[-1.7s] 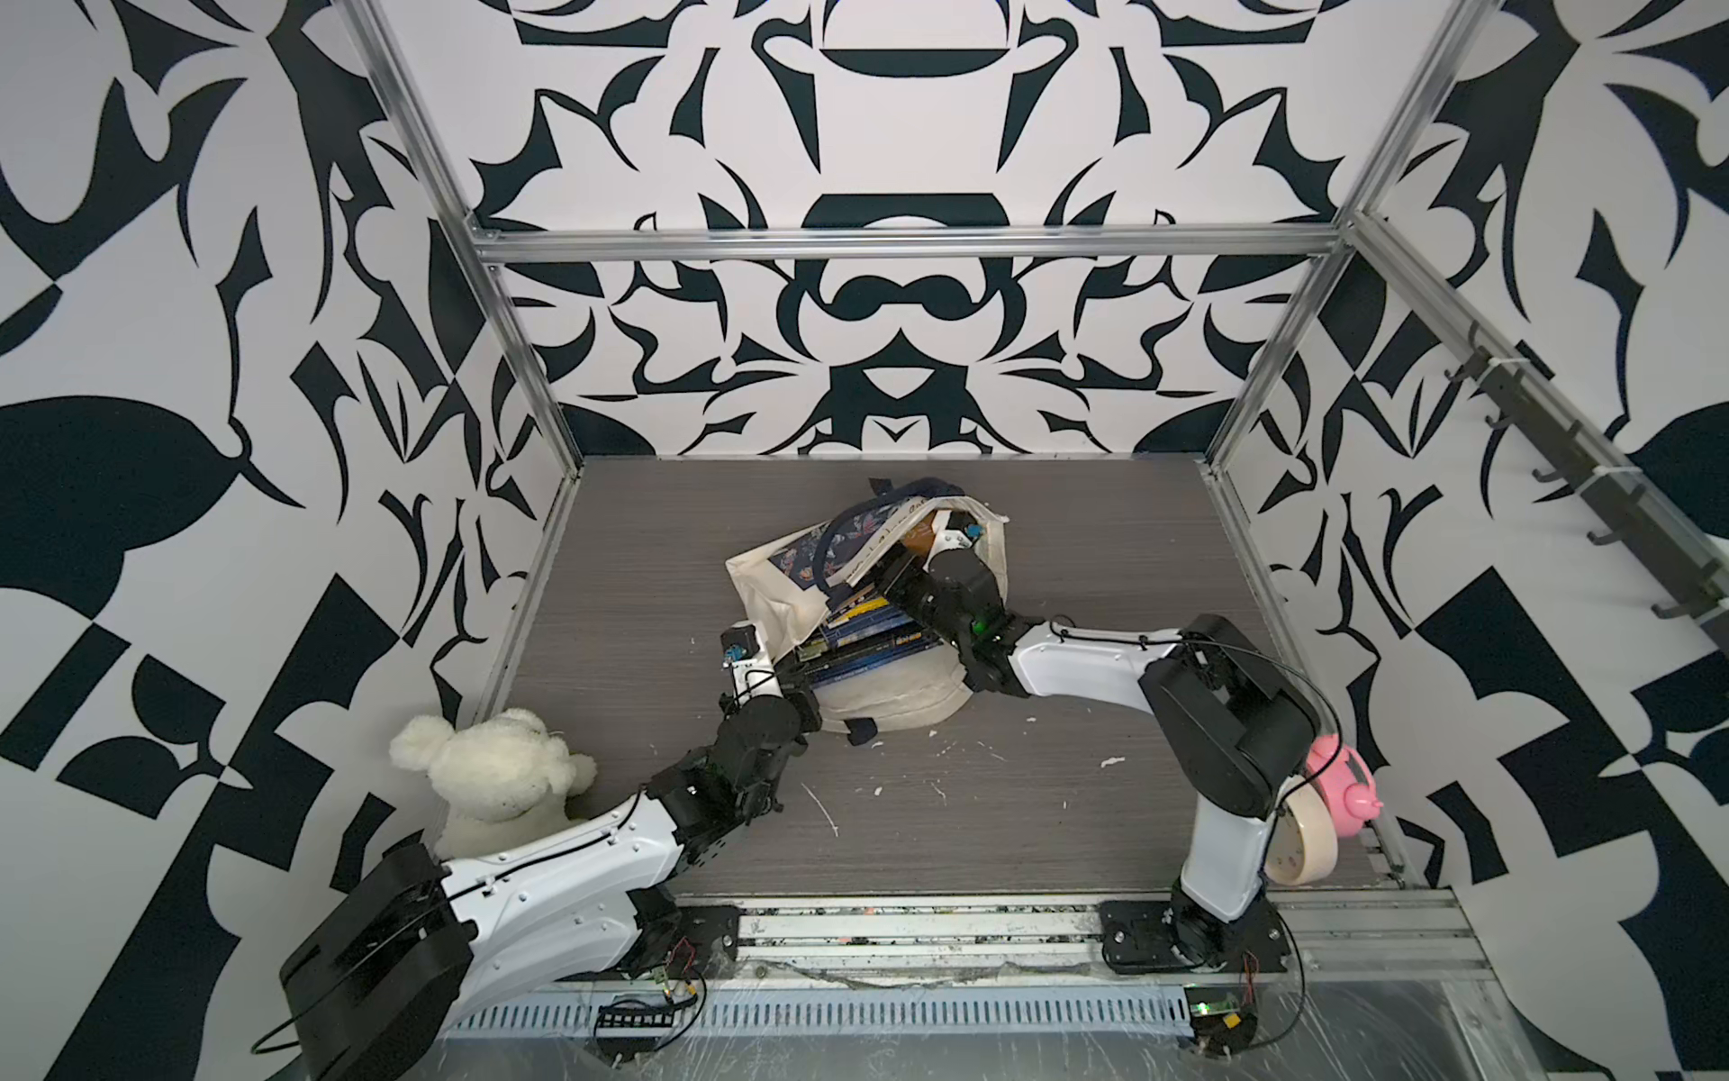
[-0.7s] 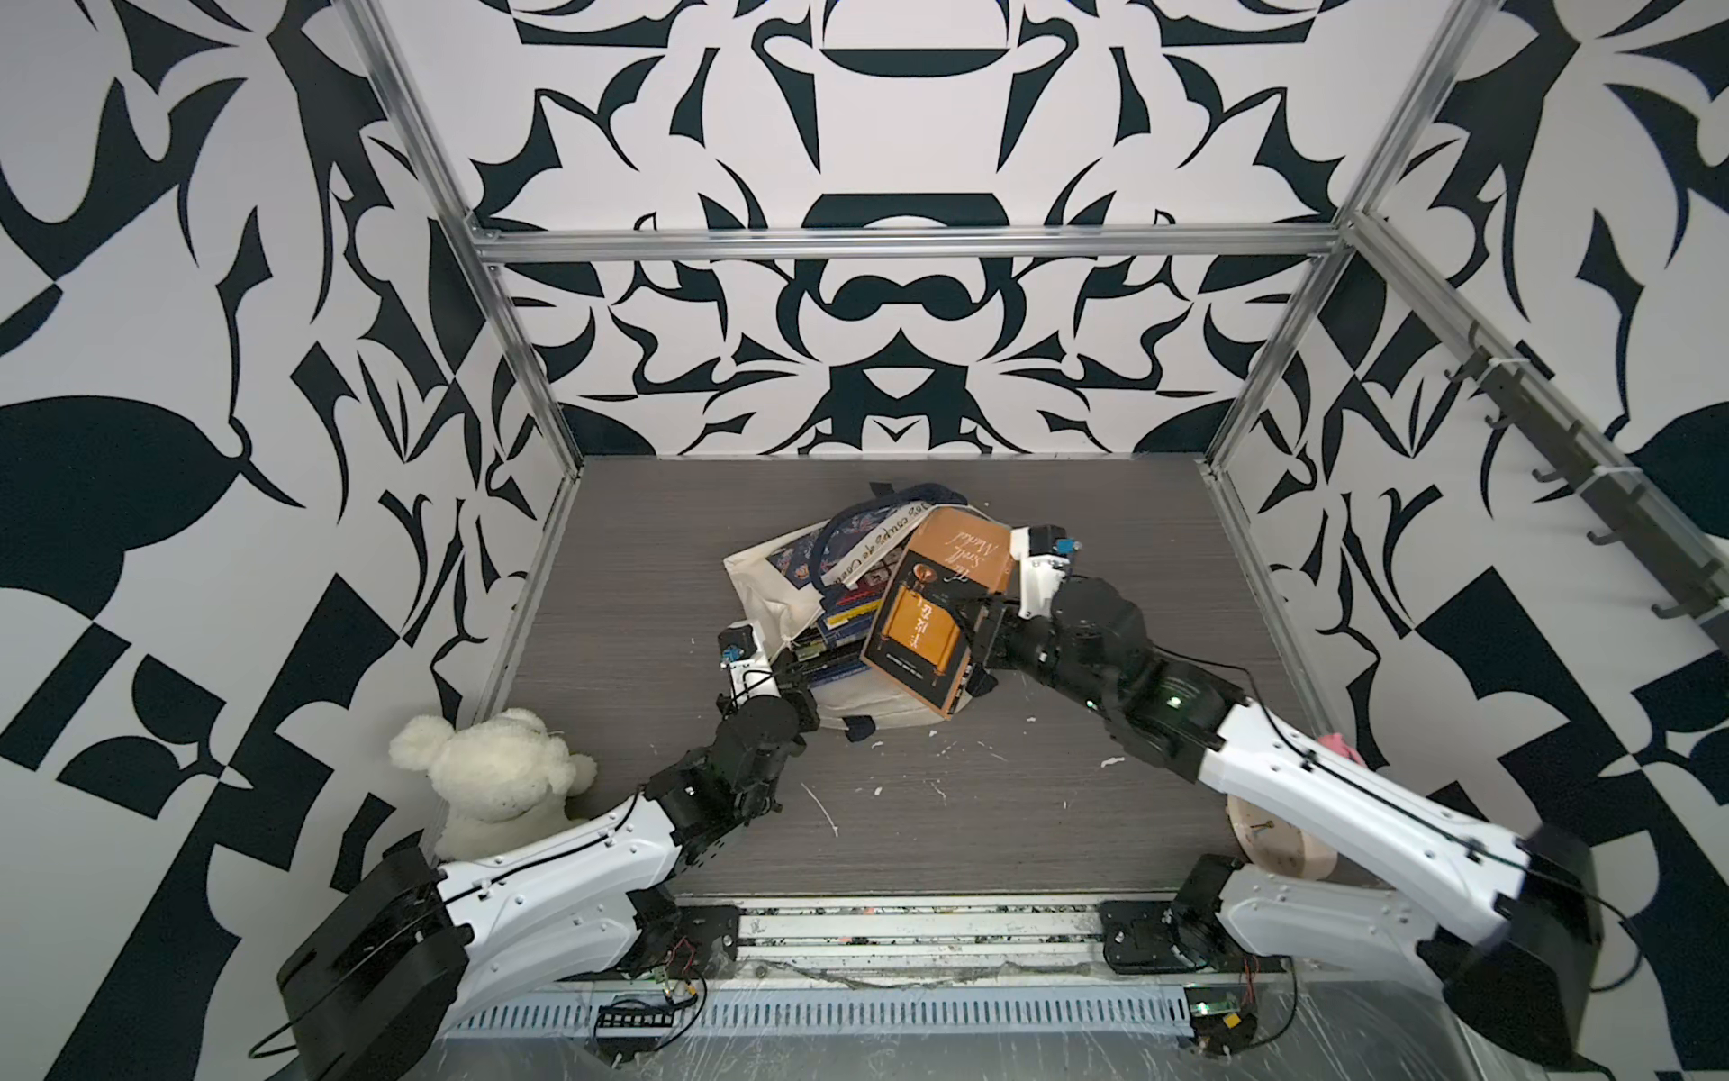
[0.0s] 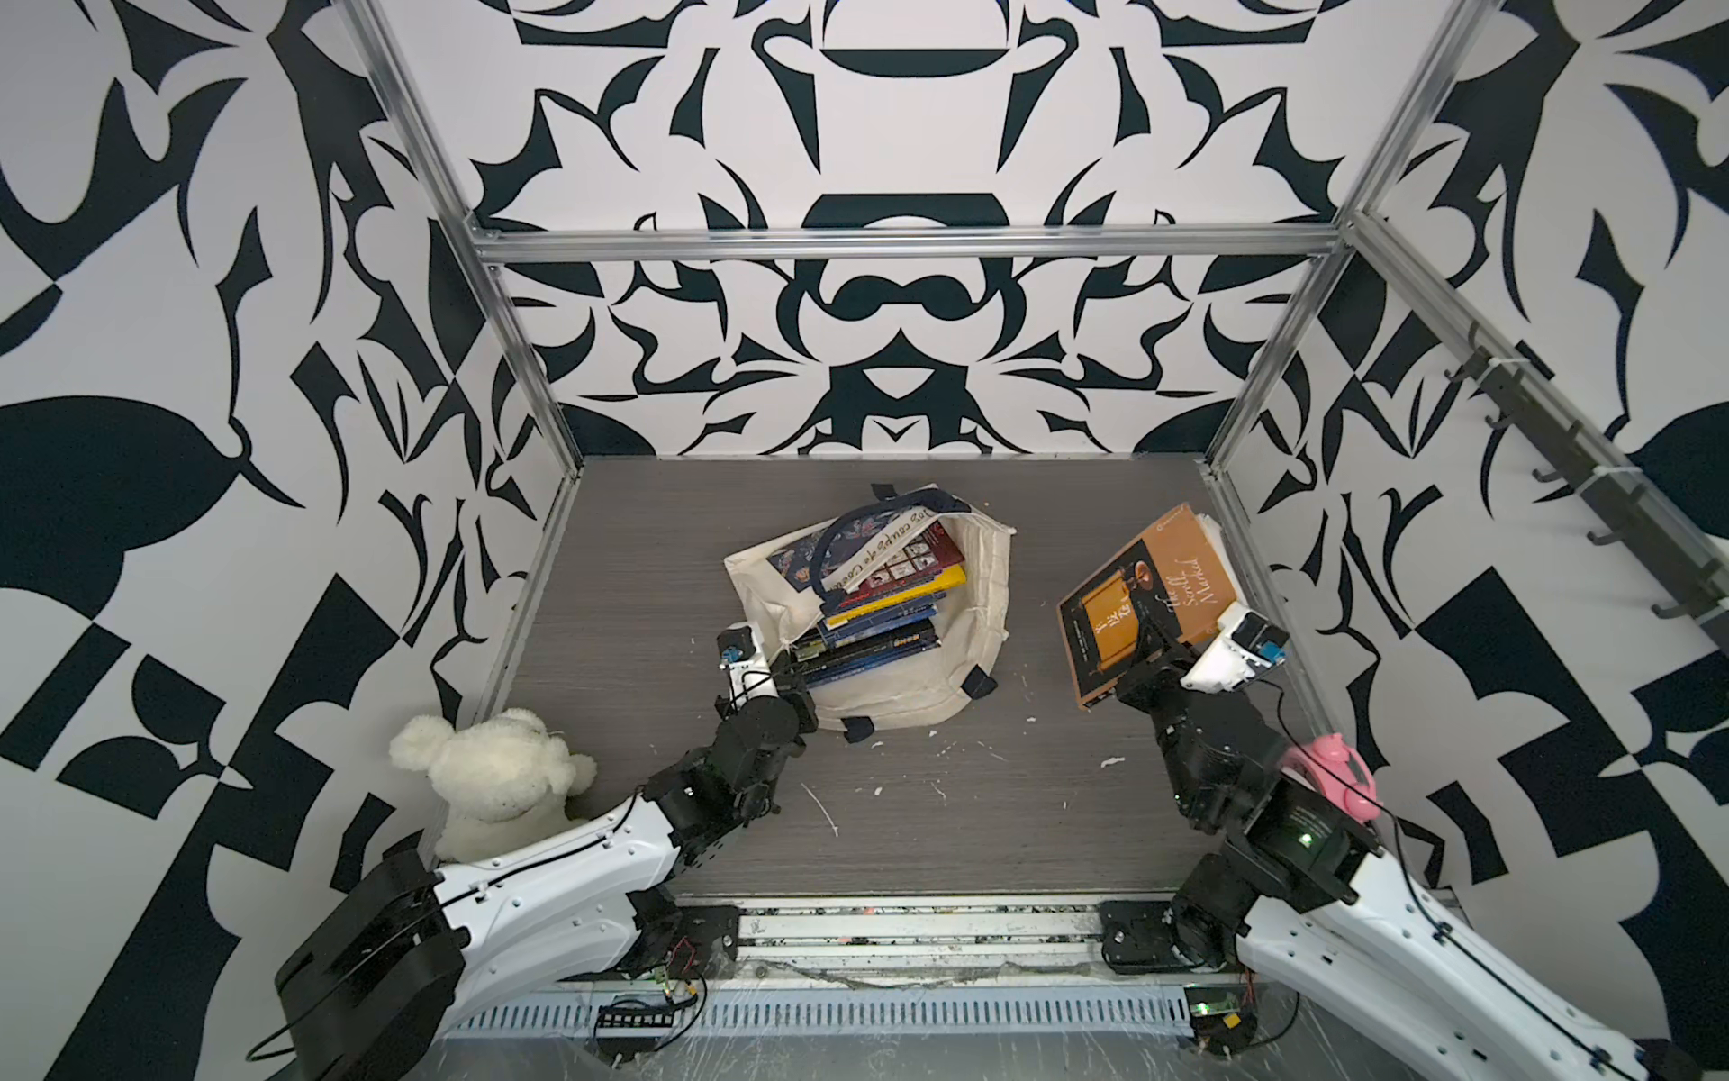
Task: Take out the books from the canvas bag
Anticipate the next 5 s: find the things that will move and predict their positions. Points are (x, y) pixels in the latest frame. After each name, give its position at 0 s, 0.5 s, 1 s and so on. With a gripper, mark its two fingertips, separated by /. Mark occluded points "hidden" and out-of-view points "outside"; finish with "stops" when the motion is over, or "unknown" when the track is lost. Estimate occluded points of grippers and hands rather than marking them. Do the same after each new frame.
orange and black book: (1148, 603) (1135, 643) (1122, 642) (1109, 631) stops
right gripper: (1143, 603)/(1137, 622) (1136, 636)/(1133, 653) (1122, 627)/(1116, 645) (1107, 608)/(1096, 628) (1068, 601)/(1057, 624) (948, 627)/(944, 655) (879, 608)/(875, 633) (873, 573)/(867, 600) (874, 564)/(868, 591) (881, 558)/(874, 584) (888, 553)/(881, 575)

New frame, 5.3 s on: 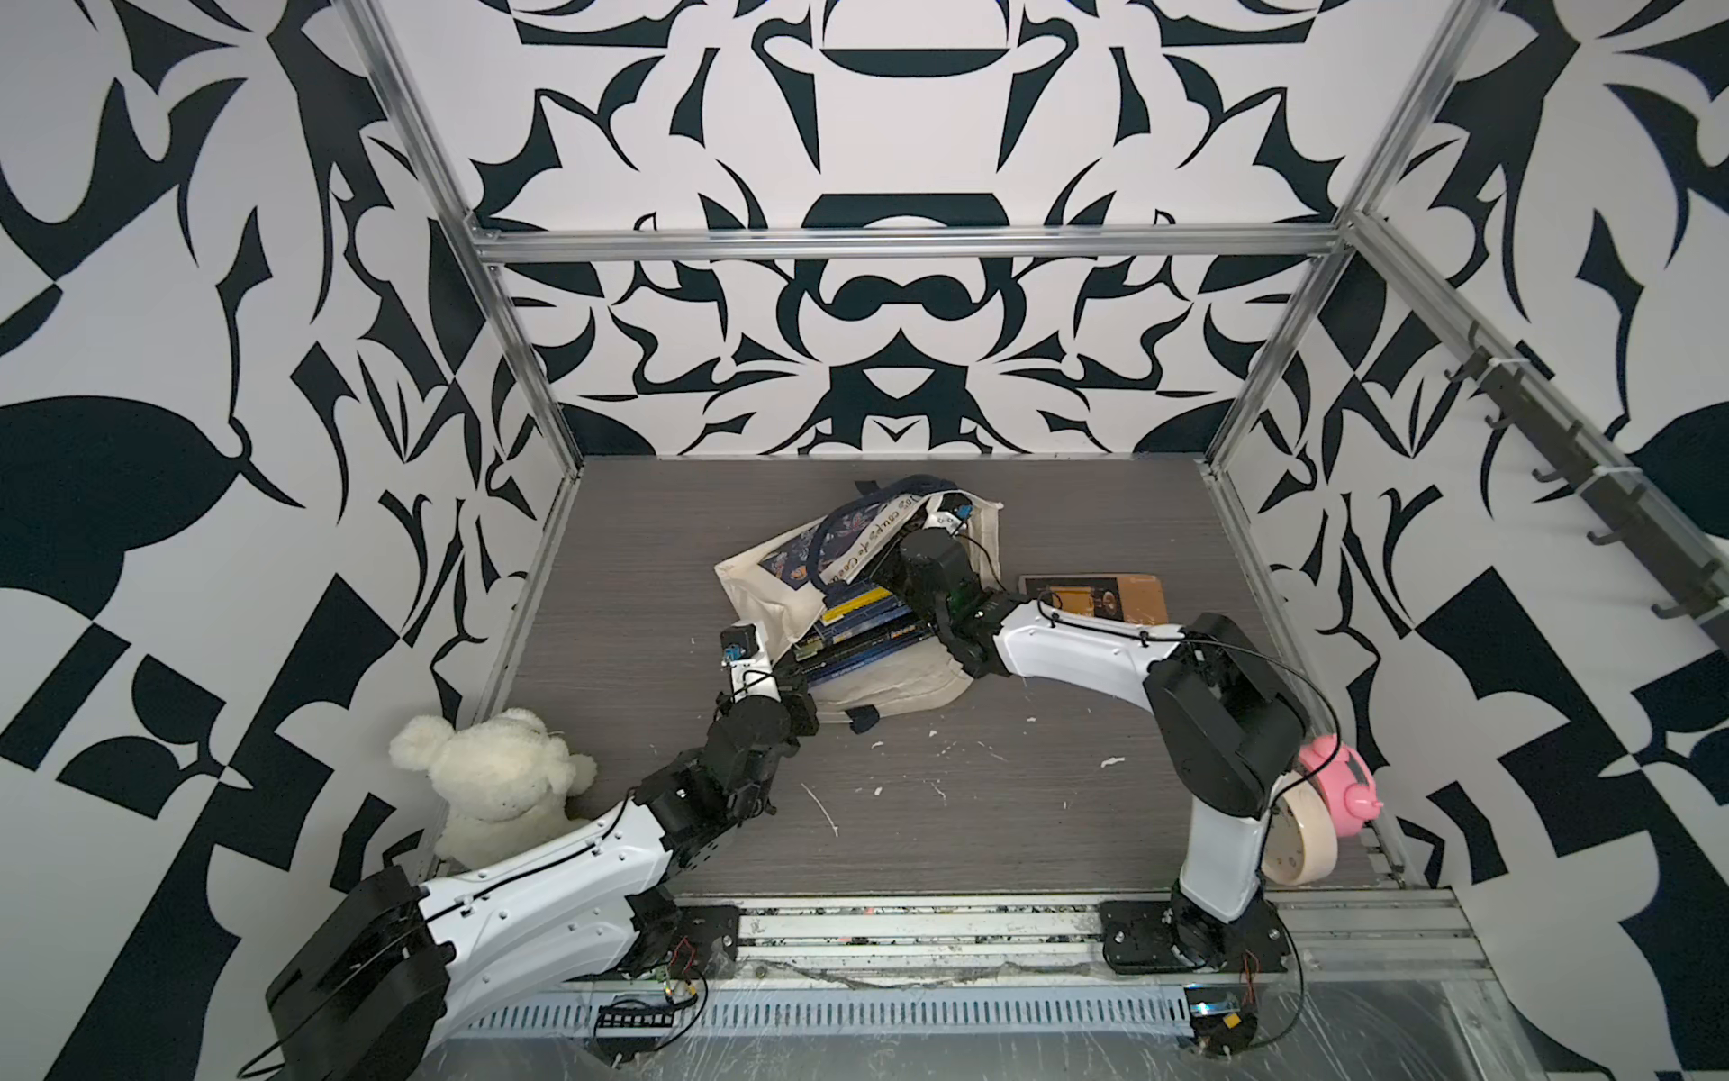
dark red book with picture grid: (881, 551) (887, 555) (894, 559) (947, 565) (1019, 568) (1154, 578) (1151, 611) (1117, 622) (1103, 621) stops
right gripper: (886, 557)/(881, 573) (893, 562)/(887, 578) (900, 568)/(894, 584) (952, 581)/(951, 599) (1021, 589)/(1024, 608) (1137, 603)/(1132, 624) (1132, 630)/(1127, 646) (1107, 639)/(1102, 653) (1095, 630)/(1090, 645) (1091, 616)/(1083, 636) (1106, 601)/(1093, 622)

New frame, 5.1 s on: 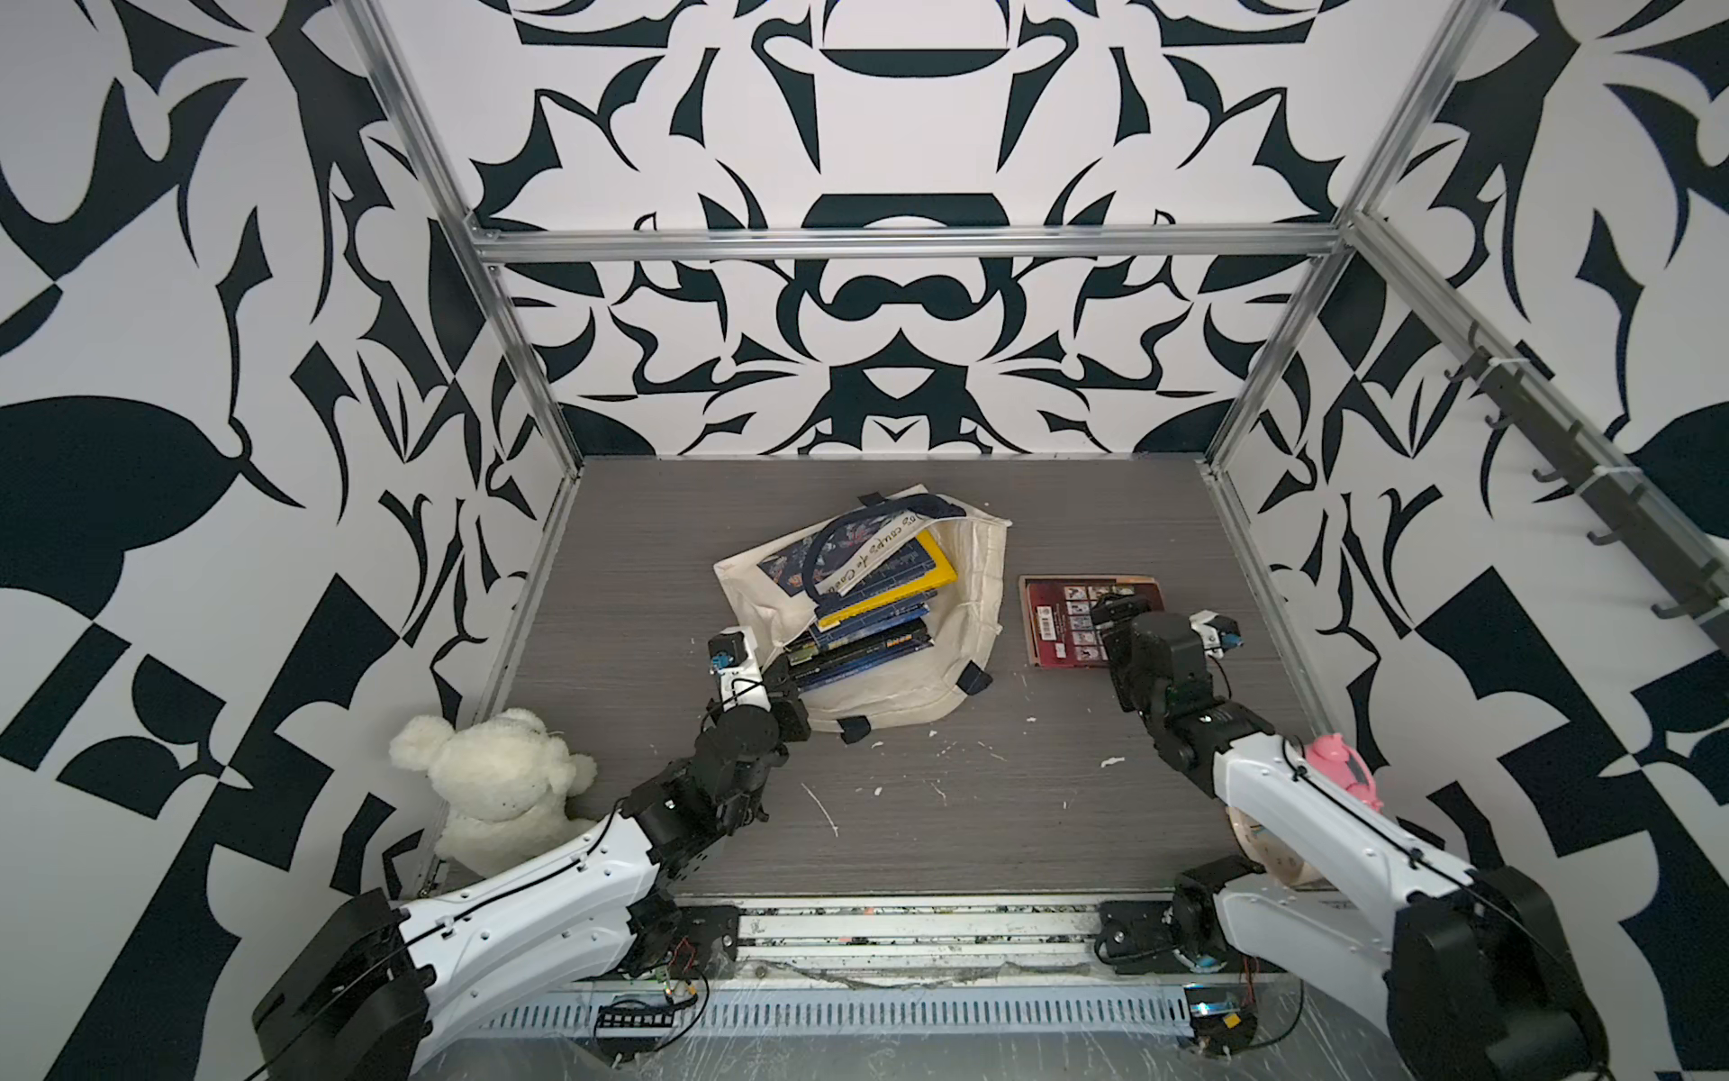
blue book with white barcode: (870, 570) (870, 570) (870, 570) (870, 570) (868, 568) (863, 563) (862, 562) (870, 573) (916, 586) (1044, 588) (1121, 598)
right gripper: (1110, 597)/(1097, 619) (991, 627)/(983, 657) (889, 627)/(883, 654) (867, 594)/(862, 621) (867, 583)/(862, 610) (869, 568)/(864, 593) (867, 568)/(864, 584) (889, 581)/(883, 597) (937, 595)/(937, 613) (1052, 606)/(1049, 625) (1120, 622)/(1115, 640)

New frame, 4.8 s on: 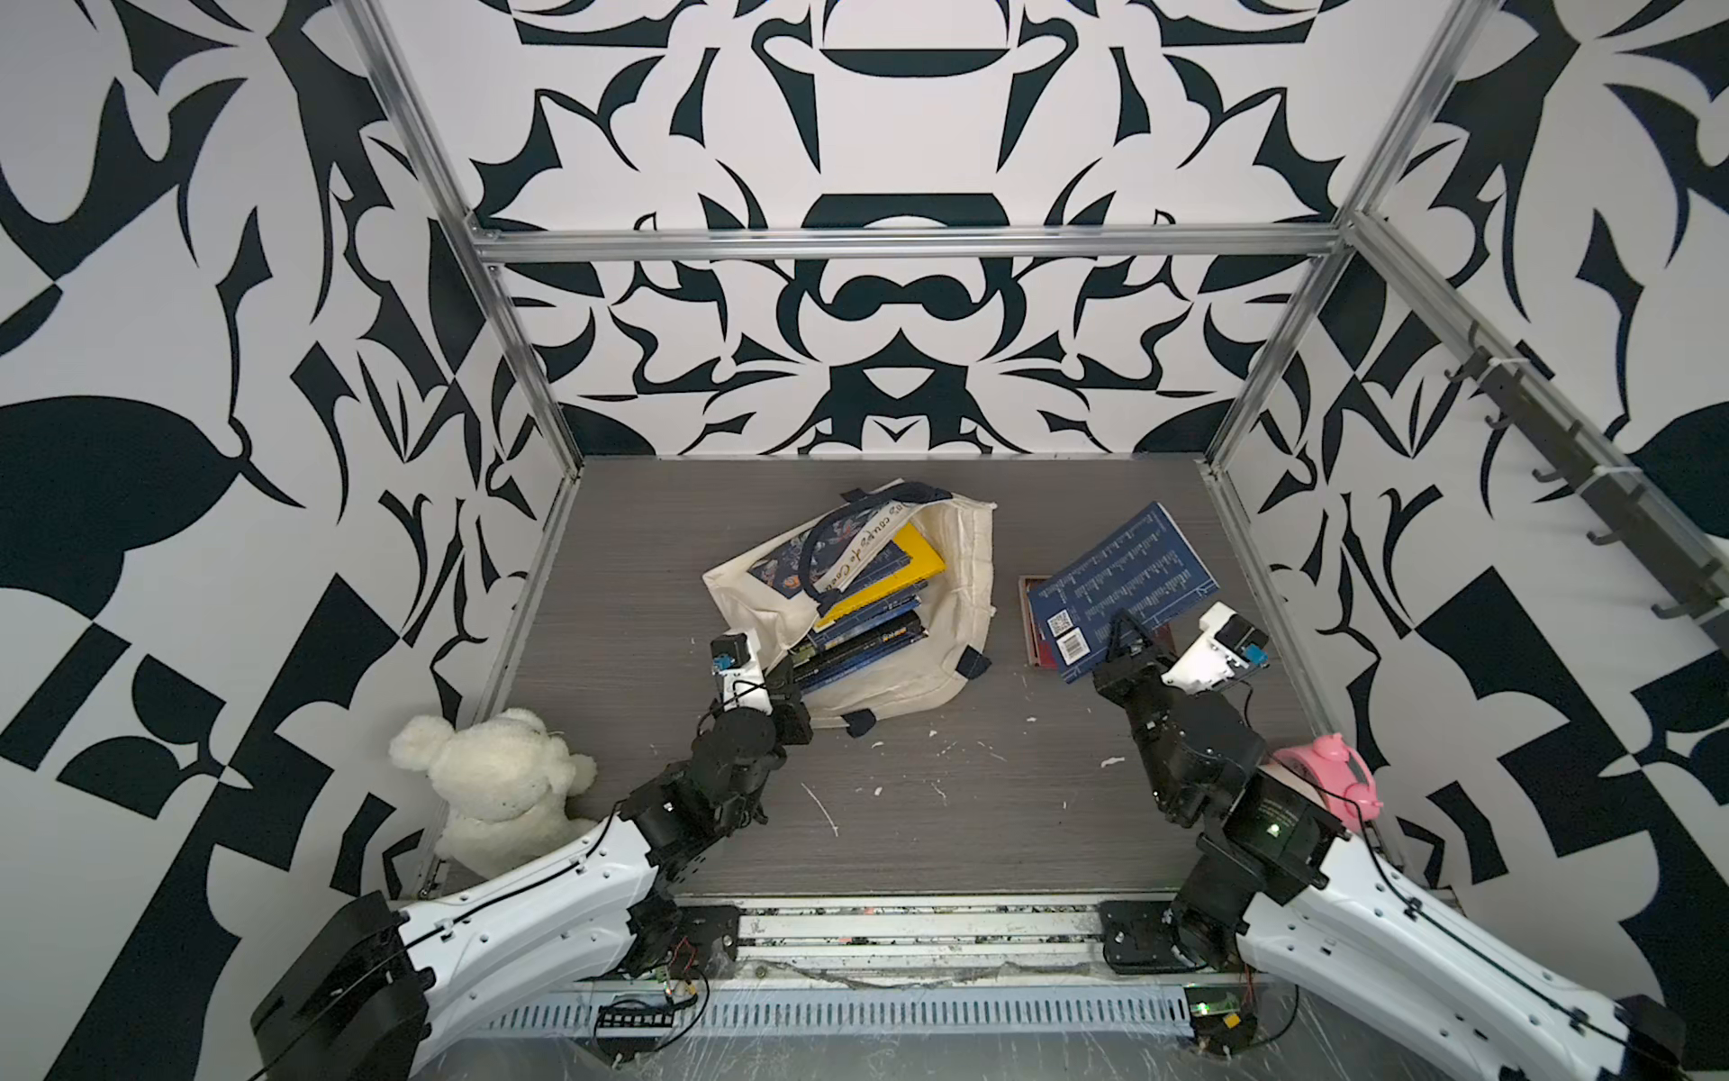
blue book with white barcode: (1121, 589) (1121, 612) (1118, 629) (1106, 624) (1102, 622) (1102, 624) (1098, 613) stops
right gripper: (1121, 613)/(1116, 632) (1118, 634)/(1113, 650) (1112, 651)/(1107, 665) (1098, 647)/(1093, 661) (1094, 627)/(1086, 646) (1097, 632)/(1089, 654) (1091, 615)/(1081, 636) (1086, 597)/(1072, 619) (1000, 620)/(990, 648) (918, 626)/(913, 654) (865, 621)/(861, 648)

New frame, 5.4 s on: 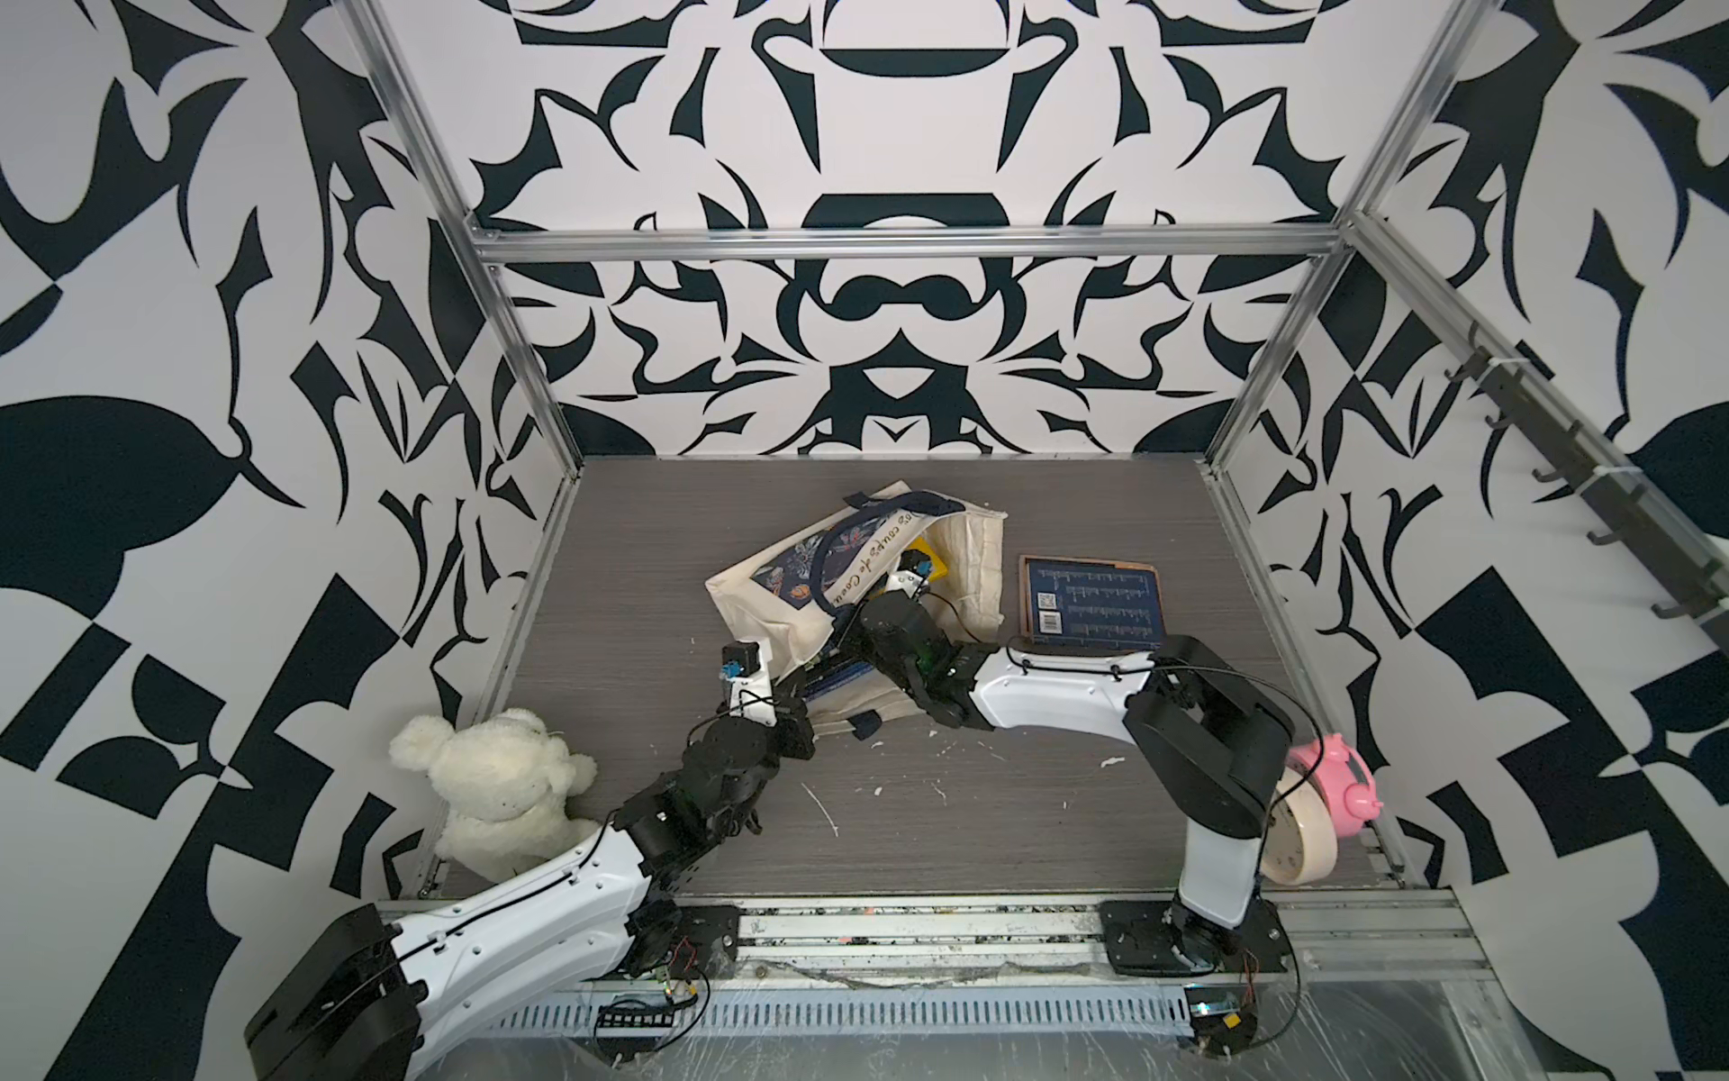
blue book with white barcode: (859, 613) (854, 608) (855, 610) (857, 610) (858, 609) (864, 609) (872, 611) (870, 612) (870, 613) (871, 608) (894, 597)
right gripper: (846, 611)/(840, 638) (854, 597)/(848, 622) (866, 603)/(862, 626) (874, 608)/(871, 629) (868, 610)/(866, 628) (874, 613)/(871, 630) (893, 620)/(888, 639) (886, 619)/(881, 644) (875, 614)/(870, 640) (880, 615)/(874, 633) (913, 608)/(910, 624)

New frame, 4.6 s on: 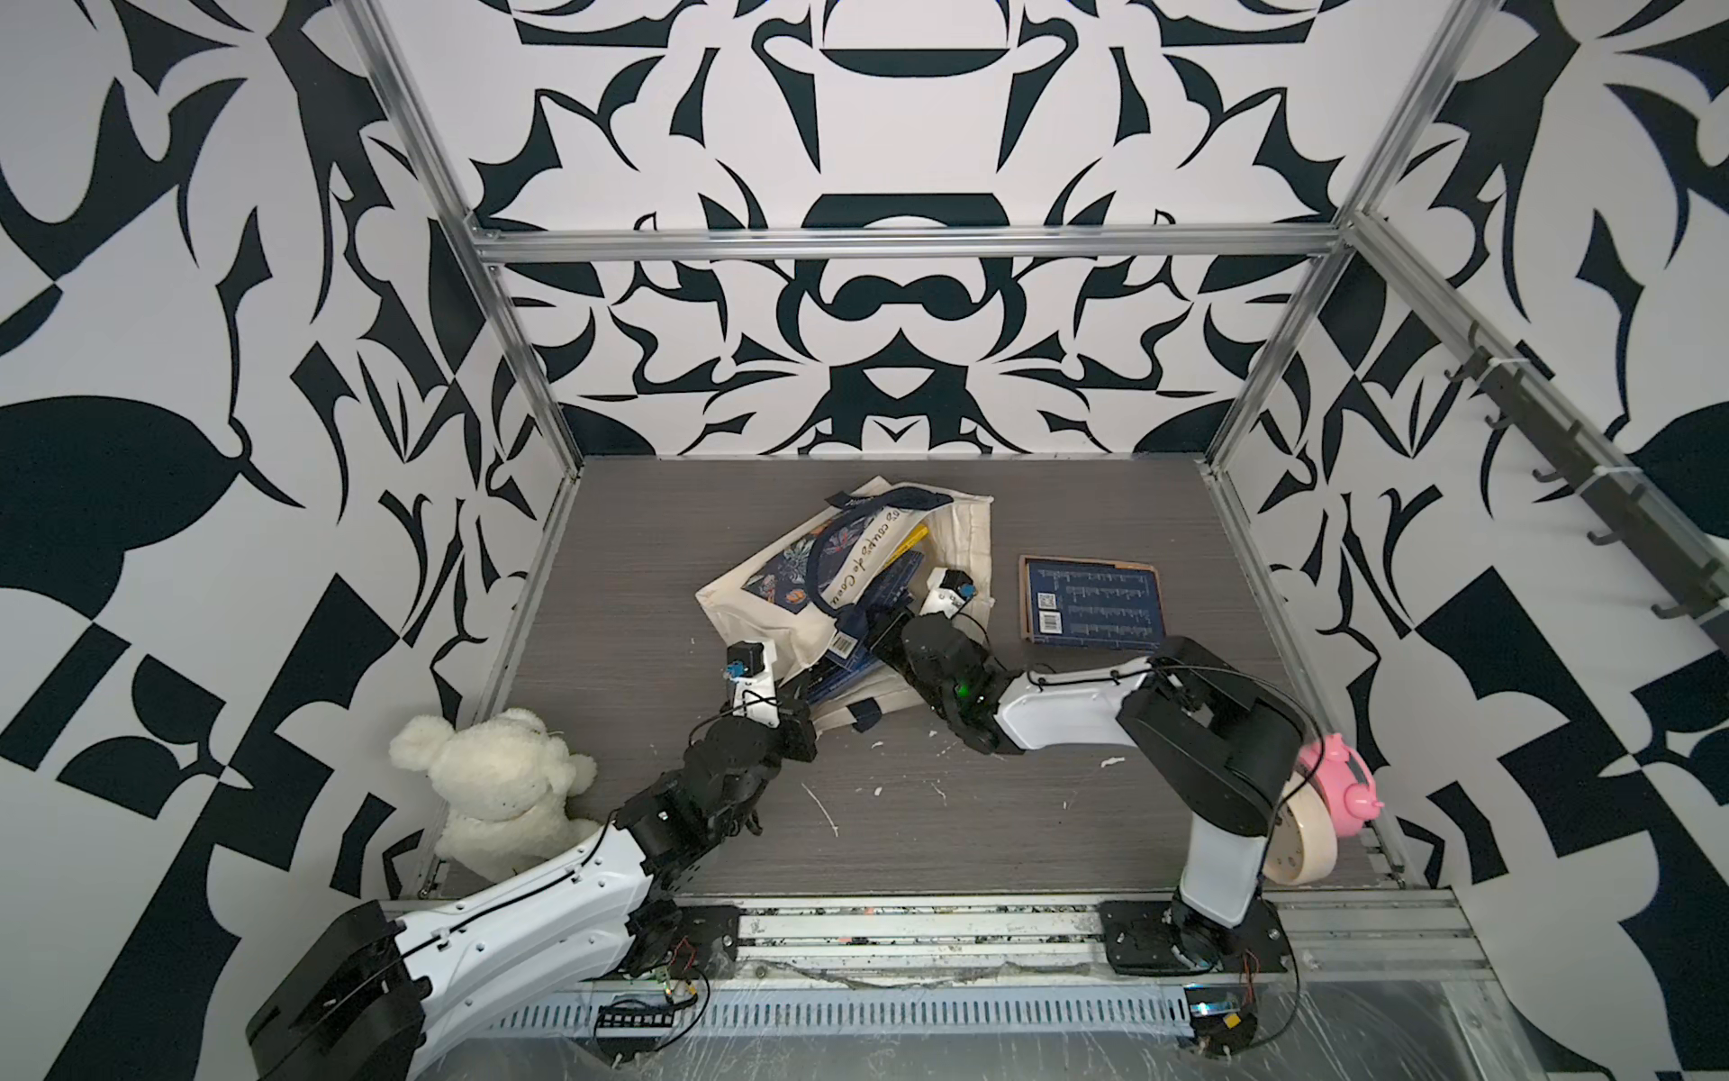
blue book with white barcode: (873, 605) (902, 595) (951, 581) (1076, 606) (1128, 650) (1118, 675) (1104, 669) stops
right gripper: (883, 613)/(878, 630) (924, 605)/(921, 622) (973, 592)/(973, 611) (1084, 627)/(1081, 644) (1121, 675)/(1116, 689) (1093, 700)/(1086, 714) (1078, 690)/(1069, 705) (1085, 670)/(1074, 688) (1102, 646)/(1089, 668) (992, 644)/(986, 671) (890, 656)/(889, 686)

